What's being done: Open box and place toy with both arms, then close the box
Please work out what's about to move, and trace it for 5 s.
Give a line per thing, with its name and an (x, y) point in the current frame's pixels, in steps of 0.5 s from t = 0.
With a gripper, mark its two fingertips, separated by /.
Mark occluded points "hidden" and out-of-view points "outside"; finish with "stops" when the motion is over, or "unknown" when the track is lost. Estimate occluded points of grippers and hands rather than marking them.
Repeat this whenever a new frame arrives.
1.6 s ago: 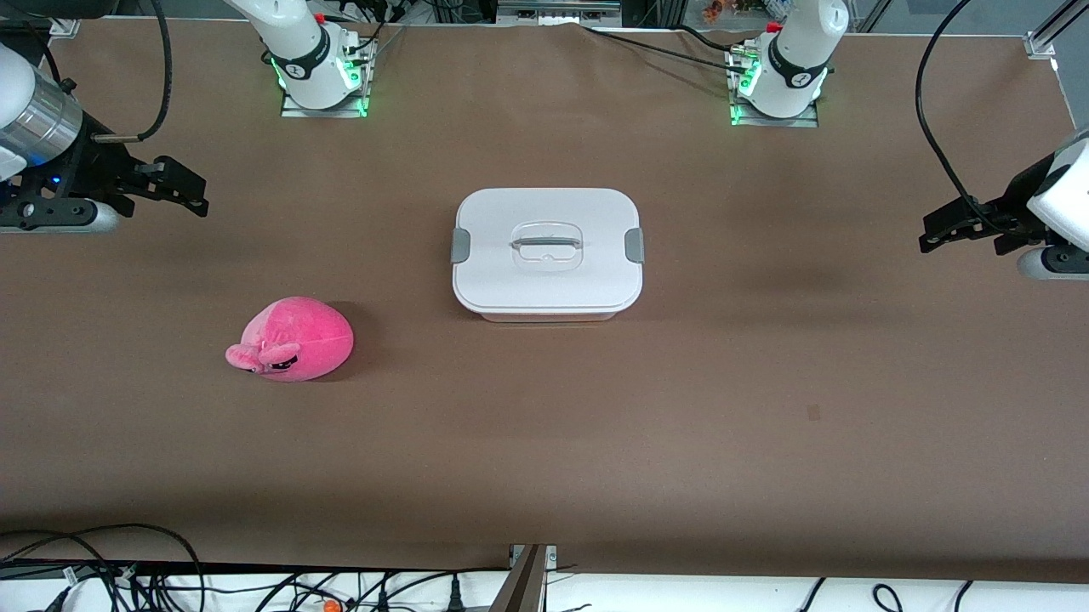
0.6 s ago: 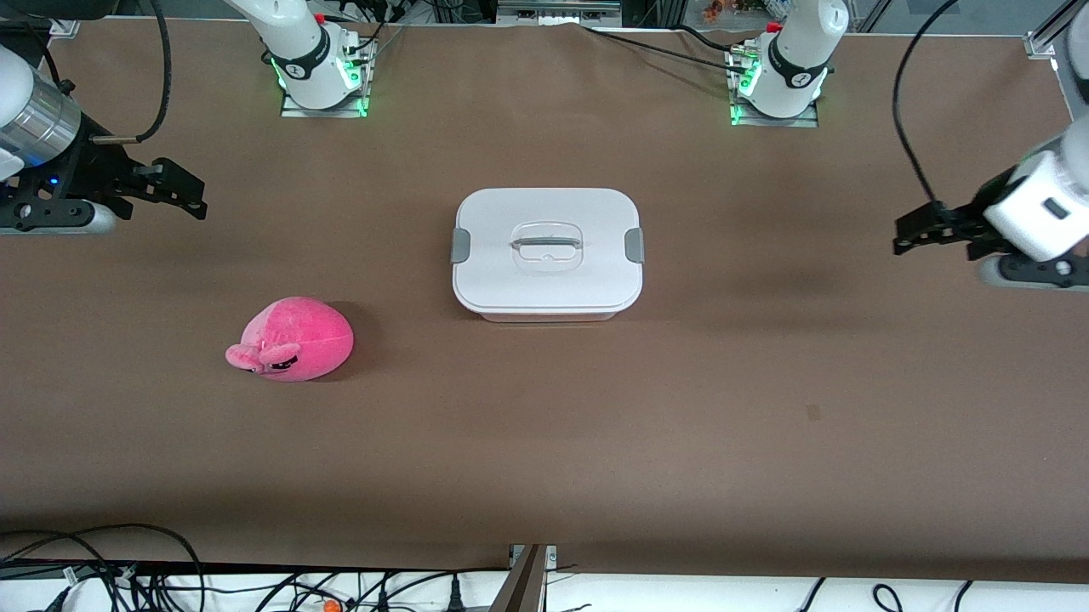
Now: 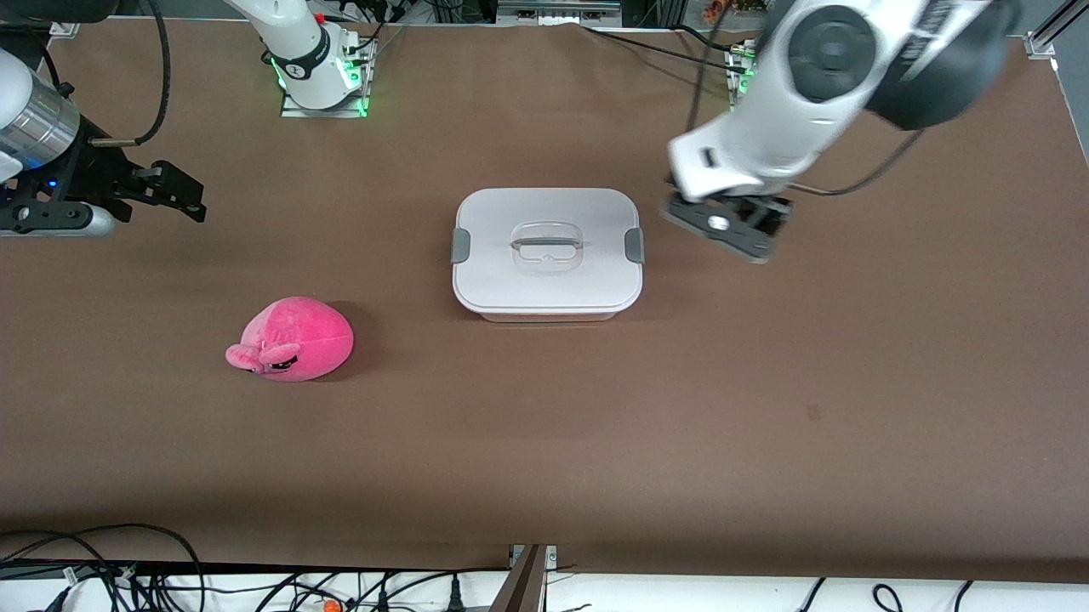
white box lid with grey clips: (548, 250) (548, 250) (548, 250) (548, 251) (548, 253) (567, 255) (605, 259) (733, 284) (827, 294) (886, 297) (895, 297)
pink plush toy: (293, 338) (293, 338) (293, 338) (293, 338) (293, 338) (293, 338) (293, 338) (293, 338) (316, 328) (360, 306) (435, 260)
robot's left gripper: (683, 199)/(740, 228) (577, 203)/(609, 247) (550, 228)/(565, 274) (546, 225)/(557, 269) (553, 241)/(557, 264) (554, 243)/(554, 247) (592, 237)/(593, 241) (748, 277)/(749, 281) (862, 288)/(863, 293) (907, 292)/(908, 296) (918, 292)/(919, 296)
robot's right gripper: (131, 215)/(199, 216) (128, 223)/(196, 224) (129, 243)/(194, 246) (146, 261)/(209, 261) (168, 280)/(226, 279) (214, 315)/(266, 313) (237, 336)/(284, 334) (262, 336)/(281, 335) (268, 339)/(272, 338) (333, 303)/(337, 300) (434, 239)/(436, 235)

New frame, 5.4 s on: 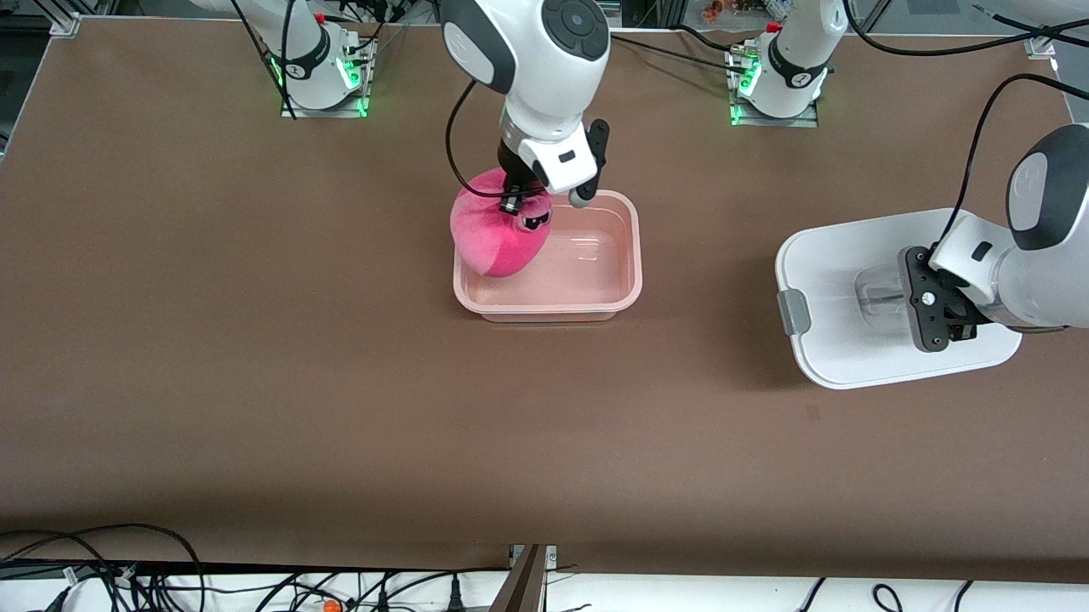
white box lid with grey clips: (898, 297) (895, 297) (888, 297) (879, 296) (750, 273) (629, 253) (556, 252) stops
pink plush toy: (500, 224) (510, 253) (543, 265) (566, 265) (567, 265) (567, 265) hidden hidden hidden hidden hidden
robot's left gripper: (919, 292)/(920, 296) (916, 292)/(917, 296) (910, 292)/(910, 296) (903, 290)/(904, 295) (788, 272)/(788, 276) (635, 244)/(635, 248) (566, 240)/(566, 244) (556, 240)/(556, 244) (555, 241)/(556, 245) (553, 240)/(554, 245) (578, 250)/(586, 289)
robot's right gripper: (507, 205)/(508, 202) (519, 239)/(520, 236) (547, 271)/(554, 247) (539, 297)/(568, 263) (359, 304)/(420, 274) (221, 234)/(286, 215) (176, 225)/(241, 208) (143, 223)/(210, 210) (130, 215)/(199, 203) stops

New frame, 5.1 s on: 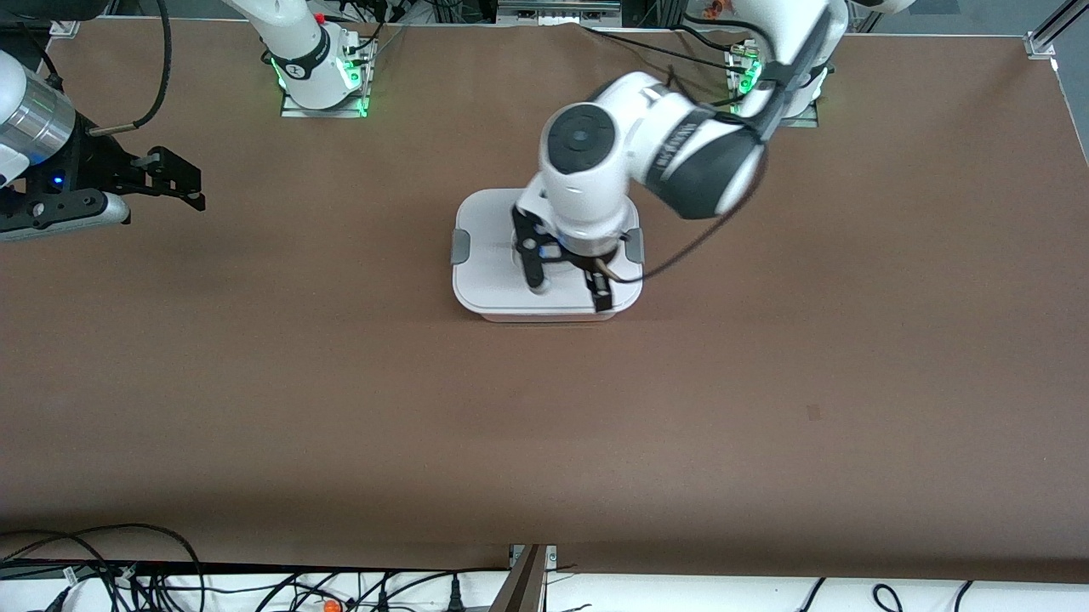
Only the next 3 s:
robot's left gripper: (589, 257)/(602, 302) (687, 317)/(722, 368) (827, 352)/(884, 394) (889, 335)/(955, 362) (922, 330)/(990, 351) (942, 305)/(1013, 320) (939, 266)/(1010, 276)

